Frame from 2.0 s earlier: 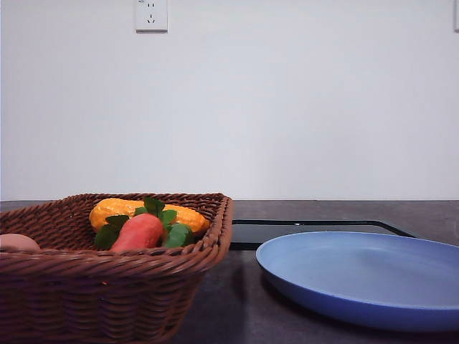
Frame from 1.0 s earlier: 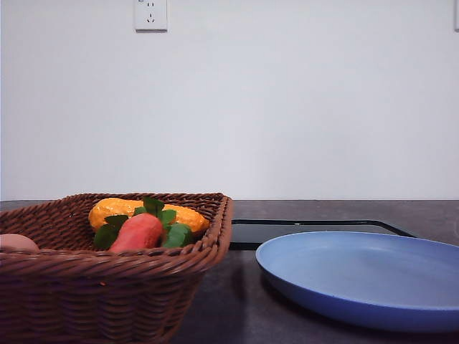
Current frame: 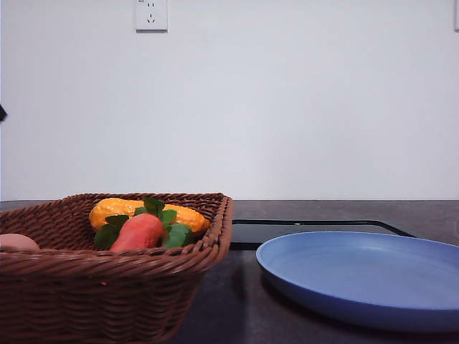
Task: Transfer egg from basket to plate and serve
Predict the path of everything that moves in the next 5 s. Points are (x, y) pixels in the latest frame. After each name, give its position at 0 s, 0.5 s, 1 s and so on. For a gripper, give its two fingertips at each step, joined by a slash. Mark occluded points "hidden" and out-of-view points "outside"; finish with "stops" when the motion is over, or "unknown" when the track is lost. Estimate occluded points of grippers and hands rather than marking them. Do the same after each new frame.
brown egg: (14, 252) (14, 252) (14, 252) (14, 252) (14, 252) (14, 252) (14, 252) (7, 255) (1, 254) hidden (96, 168)
blue plate: (376, 279) (376, 279) (376, 279) (376, 267) (384, 222) (388, 209) (389, 205) stops
robot's left gripper: (10, 120)/(10, 120) (12, 138)/(36, 119) (12, 138)/(36, 119) (10, 141)/(40, 116) (22, 82)/(57, 50) (2, 170)/(47, 158) (7, 237)/(54, 236) outside/(39, 265) outside/(22, 285) outside/(7, 287) (71, 210)/(85, 209)

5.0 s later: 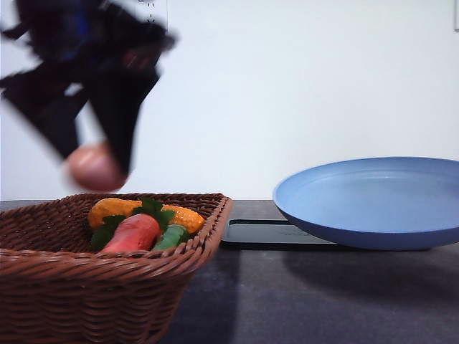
brown egg: (96, 168) (251, 65) (339, 136) (348, 163) (363, 181) (356, 179) (327, 200) (308, 212) (302, 210) (295, 210) (283, 210)
blue plate: (387, 203) (367, 186) (350, 183) (349, 188) (353, 207) (337, 194) (326, 211) (322, 223) stops
robot's left gripper: (88, 194)/(101, 193) (251, 76)/(264, 68) (346, 129)/(363, 124) (344, 175)/(377, 169) (320, 157)/(367, 146) outside outside outside outside outside (37, 45)/(37, 45)
robot's right gripper: outside (449, 179)/(449, 179) (435, 180)/(435, 180) (435, 182)/(435, 182) (447, 200)/(447, 200) (406, 192)/(406, 192) (377, 210)/(377, 210) (371, 220)/(378, 225) (370, 202)/(381, 210) (396, 127)/(396, 127) (406, 53)/(406, 53)

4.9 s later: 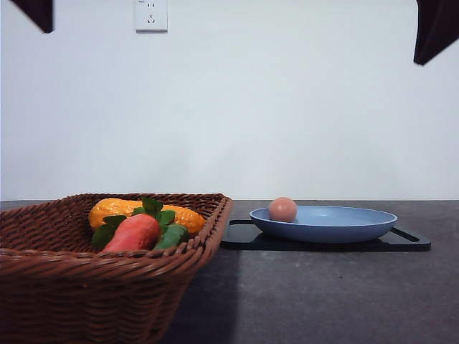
robot's left gripper: (58, 33)/(58, 33) (15, 79)/(15, 79) (1, 97)/(1, 97) outside outside outside stops
robot's right gripper: (411, 67)/(411, 67) (405, 46)/(405, 46) (412, 86)/(412, 86) (411, 86)/(411, 86) (411, 85)/(411, 85) (411, 85)/(411, 85) (411, 85)/(411, 85) (411, 85)/(411, 85) outside outside outside

